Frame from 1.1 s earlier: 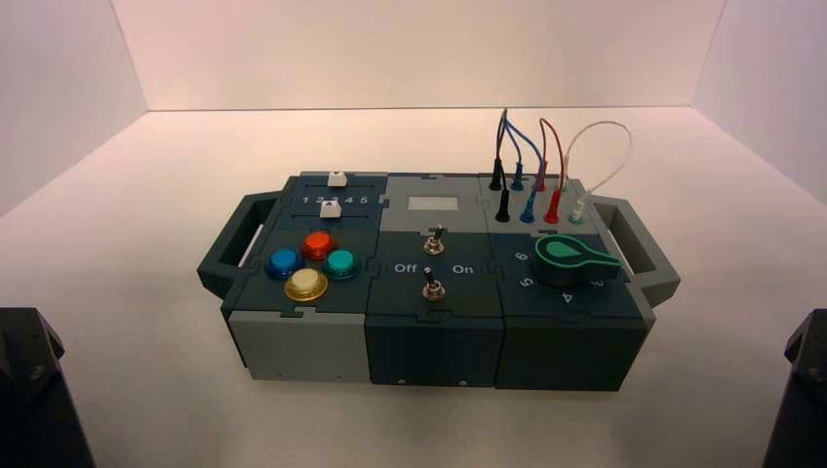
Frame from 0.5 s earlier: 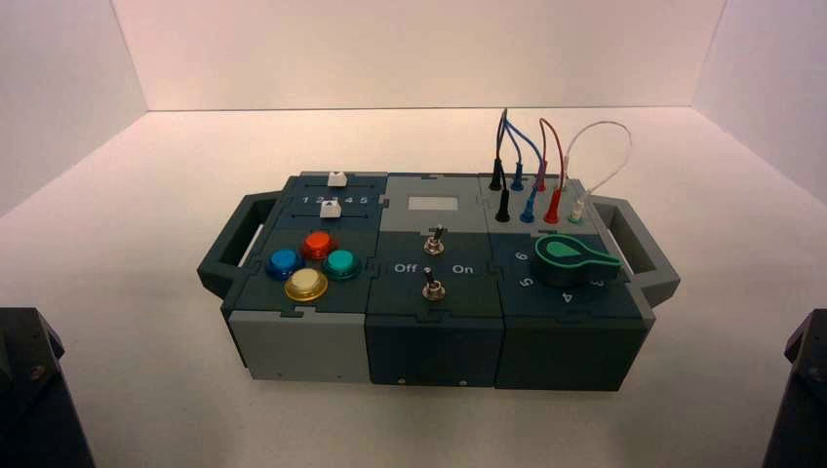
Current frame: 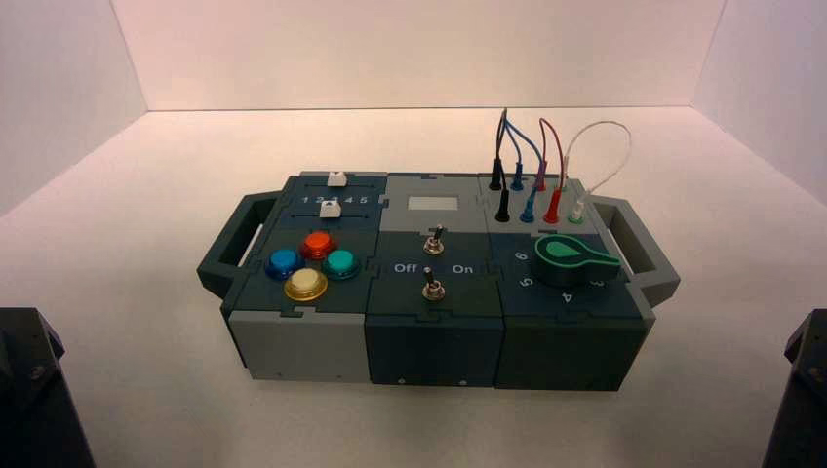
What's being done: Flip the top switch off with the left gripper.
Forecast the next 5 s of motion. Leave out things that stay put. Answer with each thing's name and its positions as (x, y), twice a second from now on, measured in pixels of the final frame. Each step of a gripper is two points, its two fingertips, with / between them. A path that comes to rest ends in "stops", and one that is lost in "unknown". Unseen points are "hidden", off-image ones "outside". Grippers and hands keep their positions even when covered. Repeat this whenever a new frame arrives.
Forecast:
left gripper: outside outside outside (240, 42)/(249, 37) (295, 107)/(305, 102) (352, 163)/(362, 159) (395, 187)/(404, 184) (438, 210)/(446, 210) (456, 229)/(464, 229) (457, 240)/(464, 240) (452, 242)/(460, 242)
right gripper: outside (687, 3)/(695, 3) (631, 143)/(637, 145) (614, 212)/(622, 214) (616, 238)/(624, 241) stops

